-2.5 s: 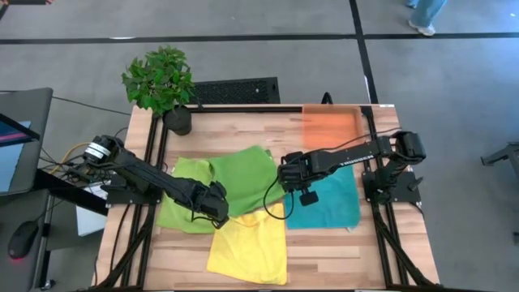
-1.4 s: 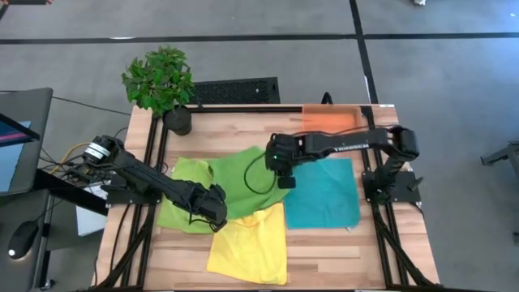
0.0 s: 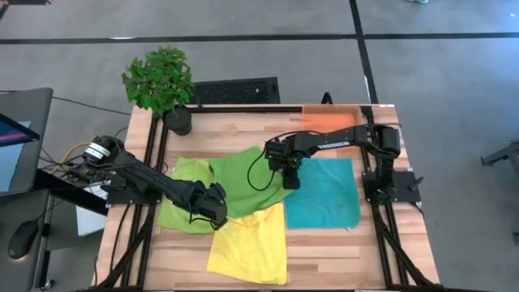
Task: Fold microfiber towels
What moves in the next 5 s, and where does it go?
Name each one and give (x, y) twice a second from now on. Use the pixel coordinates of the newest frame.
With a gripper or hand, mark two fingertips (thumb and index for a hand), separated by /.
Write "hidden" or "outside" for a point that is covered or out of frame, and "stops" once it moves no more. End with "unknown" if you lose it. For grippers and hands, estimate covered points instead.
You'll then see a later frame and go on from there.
robot's right gripper: (286, 175)/(286, 169) (286, 175)/(285, 171) (287, 167)/(287, 166) (293, 157)/(293, 157) (293, 161)/(293, 159) (292, 175)/(290, 169) (288, 187)/(284, 181) (287, 186)/(284, 181) (288, 182)/(286, 176) stops

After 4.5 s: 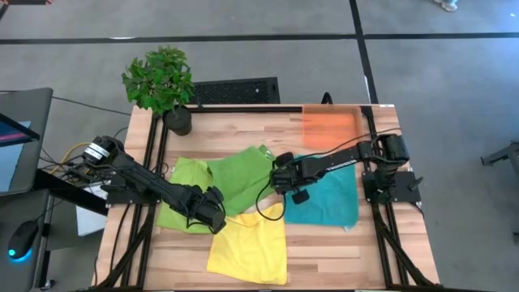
robot's left gripper: (216, 212)/(216, 212) (219, 213)/(219, 213) (217, 222)/(217, 222) (219, 214)/(219, 214) (214, 201)/(214, 201) (206, 194)/(206, 194) (206, 189)/(207, 189) (202, 182)/(209, 184) (202, 182)/(208, 187) (219, 197)/(222, 204) (220, 197)/(222, 204)
robot's right gripper: (287, 179)/(286, 177) (288, 179)/(288, 179) (286, 172)/(285, 171) (268, 158)/(268, 158) (260, 148)/(260, 148) (257, 144)/(257, 144) (257, 146)/(257, 143) (258, 147)/(257, 138) (269, 152)/(267, 141) (278, 167)/(276, 154) (281, 179)/(277, 167)

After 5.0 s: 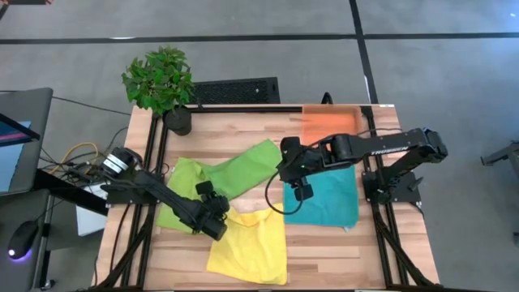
darker green microfiber towel: (242, 170) (242, 170) (242, 170) (247, 167) (256, 162) (261, 160) (264, 159) stops
robot's left gripper: (220, 197)/(222, 204) (219, 199)/(221, 203) (220, 200)/(220, 200) (226, 188)/(226, 188) (242, 169)/(242, 169) (256, 155)/(256, 155) (267, 148)/(267, 148) (272, 143)/(272, 143) (274, 141)/(274, 141) (277, 148)/(277, 148) (277, 146)/(278, 152)
robot's right gripper: (281, 179)/(277, 167) (280, 176)/(277, 163) (281, 176)/(278, 163) (281, 174)/(279, 162) (285, 175)/(283, 163) (287, 175)/(285, 164) (287, 175)/(285, 164) (287, 175)/(285, 164) (287, 173)/(285, 161) stops

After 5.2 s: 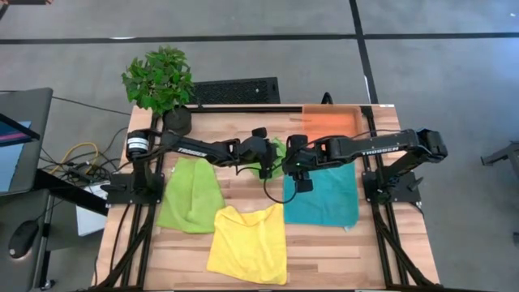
darker green microfiber towel: (267, 158) (266, 157) (266, 157) (267, 157) (266, 157) (266, 157) (266, 157) (266, 157) (269, 153) (276, 141) (282, 130)
robot's left gripper: (278, 147)/(280, 155) (269, 151)/(270, 160) (270, 146)/(272, 154) (278, 141)/(280, 149) (260, 146)/(262, 154) (253, 168)/(254, 176) (257, 172)/(256, 180) (260, 170)/(260, 178) (261, 172)/(261, 172) (276, 155)/(276, 155) (281, 124)/(281, 124)
robot's right gripper: (289, 171)/(287, 160) (290, 172)/(288, 160) (290, 173)/(288, 161) (290, 173)/(289, 161) (292, 170)/(291, 158) (292, 169)/(290, 157) (292, 169)/(290, 158) (292, 169)/(290, 158) (292, 169)/(291, 157) (302, 171)/(300, 159) (312, 166)/(310, 154)

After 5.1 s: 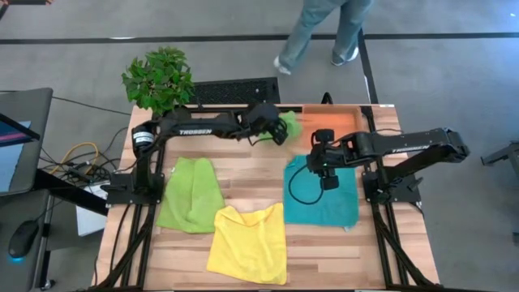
darker green microfiber towel: (284, 127) (284, 123) (285, 119) (291, 119) (293, 118) (296, 118) (295, 129) (299, 137) stops
robot's left gripper: (279, 118)/(279, 118) (278, 107)/(278, 107) (295, 107)/(295, 107) (298, 109)/(298, 109) (301, 109)/(301, 109) (299, 110)/(299, 110) (296, 118)/(296, 118) (300, 128)/(300, 128) stops
robot's right gripper: (313, 166)/(312, 154) (321, 171)/(319, 158) (323, 174)/(321, 161) (323, 172)/(321, 159) (324, 168)/(324, 155) (327, 158)/(328, 145) (320, 149)/(324, 137) (311, 142)/(315, 130) (308, 139)/(312, 128) (306, 140)/(311, 126) (308, 148)/(311, 134)

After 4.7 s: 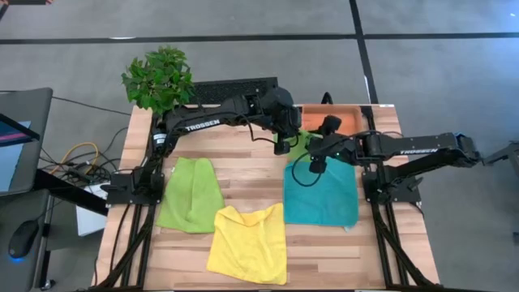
darker green microfiber towel: (297, 141) (299, 139) (300, 137) (307, 131) (315, 122) (317, 116) (315, 112) (313, 108) (314, 108) stops
human hand: outside outside outside outside outside outside outside (284, 276)/(287, 268) (289, 275)/(292, 267) (294, 274)/(298, 266) (296, 272)/(300, 264)
robot's left gripper: (301, 133)/(301, 133) (302, 126)/(302, 126) (298, 124)/(298, 124) (293, 122)/(293, 122) (302, 109)/(302, 109) (304, 106)/(304, 106) (308, 100)/(308, 100) (304, 95)/(304, 95) (307, 104)/(307, 104) (307, 107)/(307, 107) (314, 103)/(314, 103)
robot's right gripper: (304, 145)/(308, 131) (309, 148)/(312, 134) (315, 145)/(317, 137) (325, 132)/(325, 132) (340, 114)/(340, 114) (343, 109)/(344, 108) (345, 105)/(345, 105) (343, 99)/(344, 99) (348, 103)/(348, 103) (349, 106)/(350, 106) (356, 99)/(356, 99)

